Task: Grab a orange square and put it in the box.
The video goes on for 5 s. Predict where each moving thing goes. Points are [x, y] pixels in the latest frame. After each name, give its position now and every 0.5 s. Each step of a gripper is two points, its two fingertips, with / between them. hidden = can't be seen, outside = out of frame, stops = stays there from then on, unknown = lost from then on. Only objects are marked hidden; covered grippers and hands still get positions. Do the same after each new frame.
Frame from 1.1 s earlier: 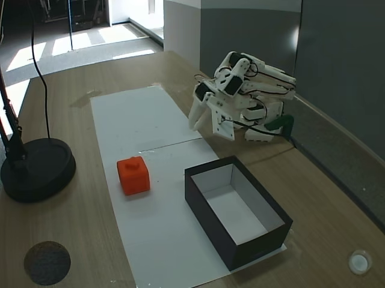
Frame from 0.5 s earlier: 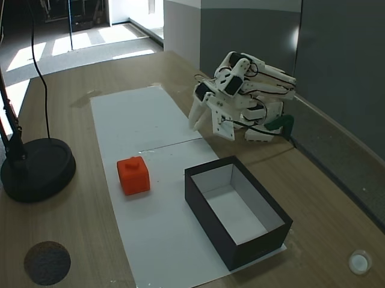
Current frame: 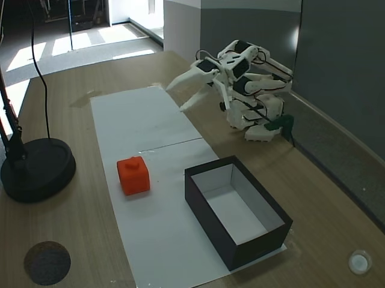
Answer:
orange cube: [134, 176] [134, 176] [137, 143] [140, 110] [154, 92] [207, 132] [237, 172] [235, 198] [234, 204] stops
white robot gripper: [166, 90]/[180, 110] [135, 127]/[161, 130] [134, 109]/[160, 110] [133, 91]/[158, 91] [144, 86]/[167, 83] [205, 131]/[212, 124] [240, 175]/[239, 164] [235, 179]/[235, 164] [218, 75]/[219, 72] [202, 43]/[203, 47] [191, 94]/[192, 97]

